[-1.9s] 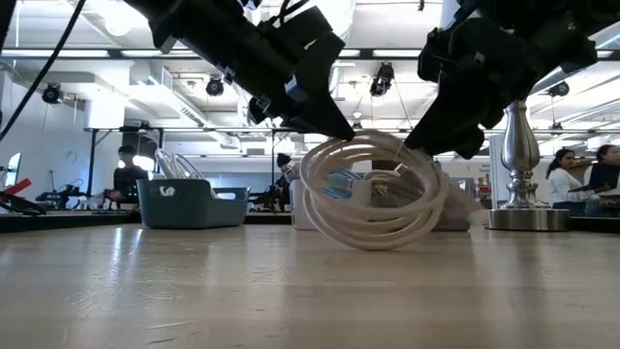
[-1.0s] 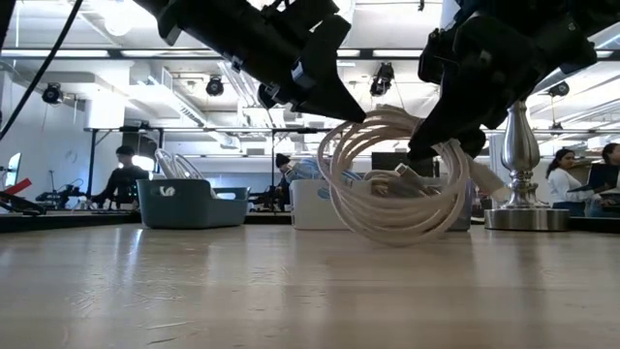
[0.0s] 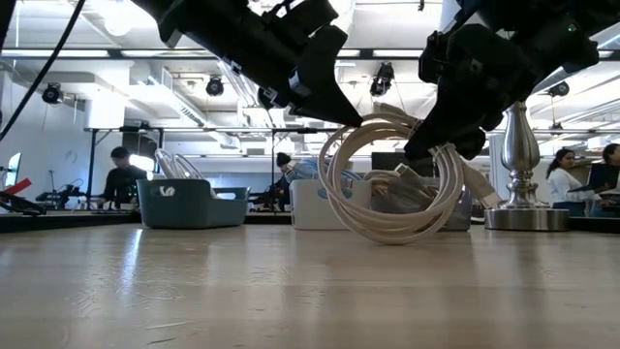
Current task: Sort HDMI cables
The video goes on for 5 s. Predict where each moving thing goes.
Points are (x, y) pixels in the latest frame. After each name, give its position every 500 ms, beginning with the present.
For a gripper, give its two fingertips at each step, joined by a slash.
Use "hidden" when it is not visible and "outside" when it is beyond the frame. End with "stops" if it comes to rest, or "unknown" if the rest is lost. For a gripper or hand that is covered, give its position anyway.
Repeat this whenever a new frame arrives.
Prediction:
coiled beige HDMI cable: (396, 175) (395, 169) (406, 127) (422, 96) (426, 123) (416, 156) (412, 169) stops
robot's left gripper: (356, 122)/(357, 122) (352, 124)/(359, 123) (350, 124)/(360, 123) (346, 130)/(356, 130) (346, 130)/(356, 130) (345, 132)/(354, 133) (344, 133)/(354, 133) (332, 132)/(339, 133) (240, 49)/(244, 45) (193, 64)/(192, 58) (166, 60)/(164, 54)
robot's right gripper: (406, 152)/(406, 156) (405, 151)/(405, 155) (420, 123)/(422, 125) (435, 69)/(439, 70) (432, 109)/(436, 106) (418, 151)/(421, 147) (391, 160)/(398, 151) (410, 127)/(417, 119) (467, 85)/(466, 88) outside/(502, 4) (538, 4)/(518, 17)

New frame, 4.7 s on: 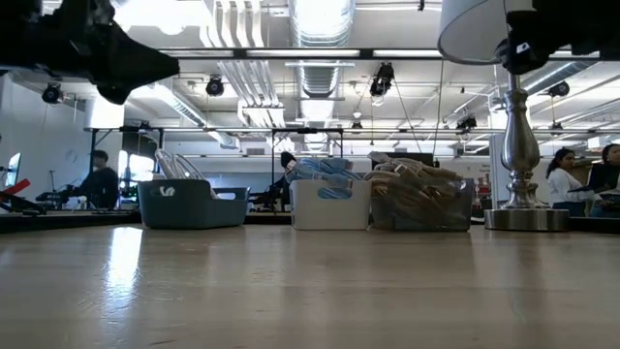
robot's left gripper: (179, 67)/(178, 61) (162, 77)/(160, 72) (161, 85)/(159, 81) (161, 89)/(159, 86) stops
robot's right gripper: (530, 3)/(509, 17) (545, 9)/(524, 22) (545, 25)/(525, 36) (536, 46)/(516, 58) (525, 66)/(509, 76) stops

